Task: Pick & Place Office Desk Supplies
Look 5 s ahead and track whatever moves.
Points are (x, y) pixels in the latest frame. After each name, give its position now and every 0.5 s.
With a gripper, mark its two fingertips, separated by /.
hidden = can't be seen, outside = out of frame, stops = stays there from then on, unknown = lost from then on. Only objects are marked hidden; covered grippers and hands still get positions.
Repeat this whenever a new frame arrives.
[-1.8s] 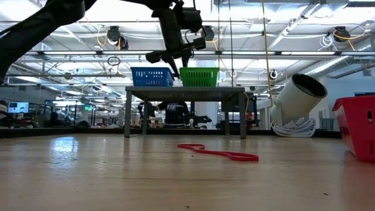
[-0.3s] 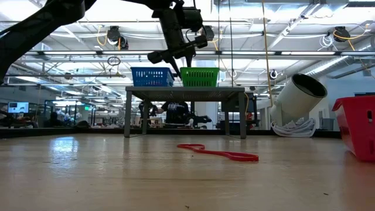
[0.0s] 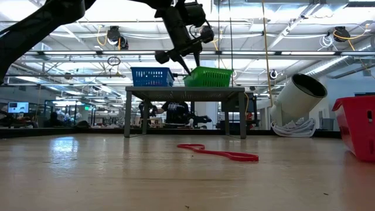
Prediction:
robot's left gripper: (193, 75)/(201, 70) (187, 71)/(196, 68) (189, 24)/(196, 17) outside outside outside outside outside outside outside outside
robot's right gripper: outside outside outside outside outside outside outside outside/(215, 2) (204, 38)/(204, 51) (157, 64)/(164, 75) (179, 120)/(193, 123)

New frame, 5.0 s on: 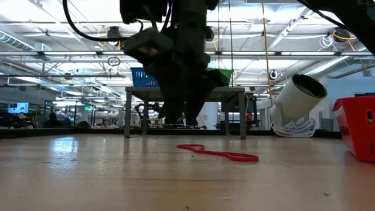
robot's right gripper: (179, 120)/(193, 123) (172, 122)/(190, 123) (172, 122)/(190, 122) (173, 124)/(191, 125) (191, 152)/(207, 151) (196, 156)/(212, 152) (205, 156)/(213, 153) (210, 155)/(210, 155) (208, 101)/(208, 101) (246, 6)/(246, 6) outside

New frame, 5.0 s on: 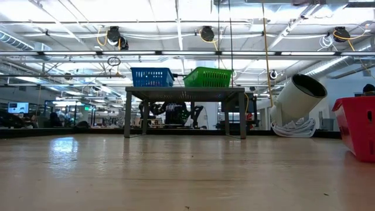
red rubber band: hidden (359, 55) (363, 88) hidden hidden hidden hidden hidden hidden hidden hidden
robot's left gripper: outside outside outside outside outside outside outside (77, 16)/(67, 5) stops
robot's right gripper: outside outside outside outside outside (360, 88)/outside (324, 62)/(343, 78) (303, 58)/(317, 71) (292, 62)/(304, 74) (279, 47)/(286, 60) (264, 41)/(274, 51)

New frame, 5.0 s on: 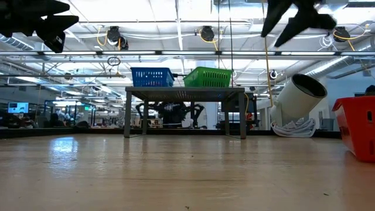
red plastic basket: (360, 127) (360, 127) (360, 127) (360, 127) (360, 127) (360, 127) (360, 127) (359, 127) (357, 127) (342, 124) (316, 121)
robot's right gripper: (264, 41)/(274, 51) (260, 28)/(277, 31) (300, 27)/(324, 27) (356, 36)/outside (328, 52)/(360, 51) (311, 80)/(343, 79) (309, 103)/(339, 102) (311, 125)/(342, 126) (320, 134)/(339, 134) (309, 131)/(310, 131) (262, 120)/(262, 120)

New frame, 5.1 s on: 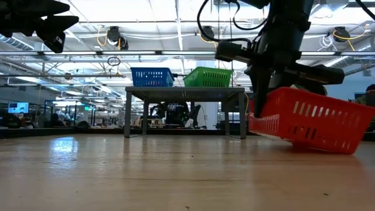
red plastic basket: (311, 121) (294, 128) (294, 128) (294, 128) (294, 128) (294, 128) (294, 128) (294, 128) (294, 127) (294, 124) (286, 96)
robot's right gripper: (258, 119)/(258, 119) (240, 113)/(249, 116) (237, 86)/(254, 95) (285, 43)/(302, 47) (322, 68)/(344, 70) (318, 96)/(340, 99) (314, 116)/(335, 119) (310, 130)/(331, 135) (313, 133)/(332, 137) (321, 138)/(322, 138) (313, 115)/(313, 115)

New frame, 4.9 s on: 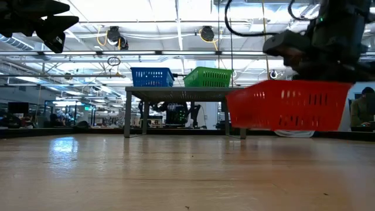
green plastic basket: (208, 77) (208, 77) (208, 77) (208, 77) (208, 77) (208, 77) (207, 77) (207, 77) (200, 77) stops
red plastic basket: (288, 106) (280, 54) (281, 30) (275, 39) (259, 62) (264, 71) (254, 76) (248, 74) (238, 75) (236, 74) (237, 71)
robot's right gripper: (313, 125)/(313, 125) (298, 61)/(298, 61) (298, 44)/(298, 44) (292, 47)/(292, 47) (272, 65)/(272, 65) (278, 72)/(278, 72) (268, 77)/(268, 77) (259, 78)/(259, 78) (252, 80)/(252, 80) (248, 76)/(248, 76) (249, 77)/(249, 77)

